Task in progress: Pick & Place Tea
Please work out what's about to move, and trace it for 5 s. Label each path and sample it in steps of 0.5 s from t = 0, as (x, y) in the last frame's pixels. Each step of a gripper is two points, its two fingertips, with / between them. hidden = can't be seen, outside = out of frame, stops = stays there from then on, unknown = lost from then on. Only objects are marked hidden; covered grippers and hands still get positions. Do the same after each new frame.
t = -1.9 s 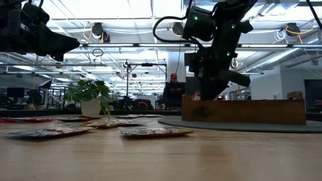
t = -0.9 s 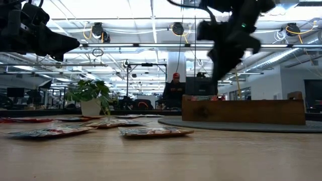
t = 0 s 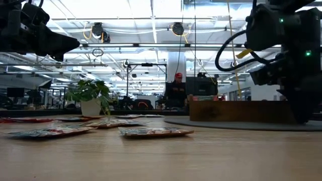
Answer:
robot's right gripper: (301, 123)/(301, 123) (281, 111)/(281, 111) (189, 71)/(188, 71) (228, 40)/(227, 41) (246, 36)/(246, 37) (242, 59)/(242, 59) (247, 63)/(251, 63) (247, 95)/(258, 96) (253, 110)/(265, 109) (255, 116)/(268, 113) (262, 119)/(274, 115)

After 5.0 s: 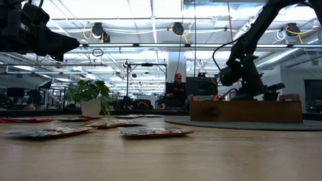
robot's right gripper: (262, 119)/(274, 115) (270, 117)/(272, 116) (255, 109)/(256, 108) (255, 106)/(269, 102) (252, 116)/(269, 113) (252, 116)/(269, 112) (252, 113)/(269, 110) (254, 116)/(268, 114) (261, 102)/(261, 102) (272, 111)/(272, 111) (273, 117)/(273, 117)

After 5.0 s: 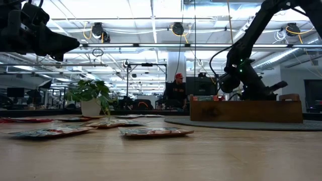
yellow tea packet: hidden hidden hidden hidden hidden hidden hidden (236, 83) (228, 75) (229, 85) (229, 95)
robot's right gripper: (273, 117)/(273, 117) (232, 110)/(232, 110) (219, 107)/(227, 108) (225, 117)/(237, 117) (233, 118)/(242, 117) (233, 117)/(234, 117) (218, 93)/(219, 93) (235, 87)/(235, 87) (228, 90)/(229, 90) (226, 93)/(227, 93) (230, 100)/(231, 100)

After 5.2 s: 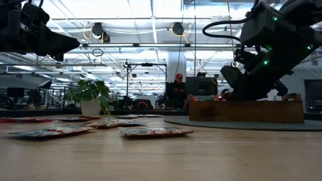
robot's left gripper: (81, 43)/(78, 41) (81, 43)/(78, 41) (81, 43)/(79, 41) (81, 43)/(78, 41) (81, 43)/(79, 41) (81, 43)/(78, 41) (81, 43)/(79, 41) (81, 43)/(78, 41) (81, 43)/(78, 41) (79, 25)/(76, 22) (79, 25)/(76, 22)
robot's right gripper: (229, 103)/(232, 103) (225, 101)/(233, 103) (222, 74)/(228, 77) (222, 60)/(226, 62) (228, 59)/(229, 59) (239, 53)/(239, 54) (244, 50)/(241, 53) (248, 30)/(243, 35) (251, 37)/(246, 42) (251, 40)/(247, 45) (252, 40)/(247, 45)

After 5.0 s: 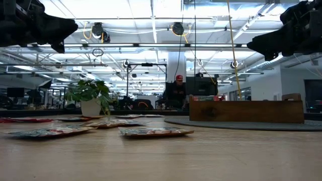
robot's left gripper: (79, 25)/(76, 22) (79, 26)/(76, 22) (95, 49)/(95, 40) (87, 81)/(89, 71) (44, 109)/(42, 112) (59, 106)/(53, 117) (63, 109)/(58, 121) (71, 109)/(64, 122) (81, 108)/(73, 121) (80, 109)/(74, 120) (78, 115)/(74, 122)

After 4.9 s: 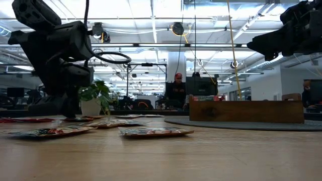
dark tea packet: (76, 120) (76, 120) (76, 120) (76, 120) (76, 120) (76, 120) (76, 120) (76, 120) (73, 120) (66, 121) (61, 121)
orange tea packet: (92, 117) (94, 117) (97, 117) (98, 117) (98, 116) (99, 116) (95, 117) (94, 116) (92, 117) (87, 118) (86, 119)
robot's left gripper: (78, 113)/(74, 120) (78, 116)/(74, 125) (79, 120)/(79, 121) (92, 113)/(92, 113) (90, 119)/(99, 119) (86, 120)/(98, 121) (74, 117)/(84, 124) (77, 119)/(83, 123) (82, 127)/(82, 127) (92, 105)/(92, 105) (87, 107)/(85, 110)

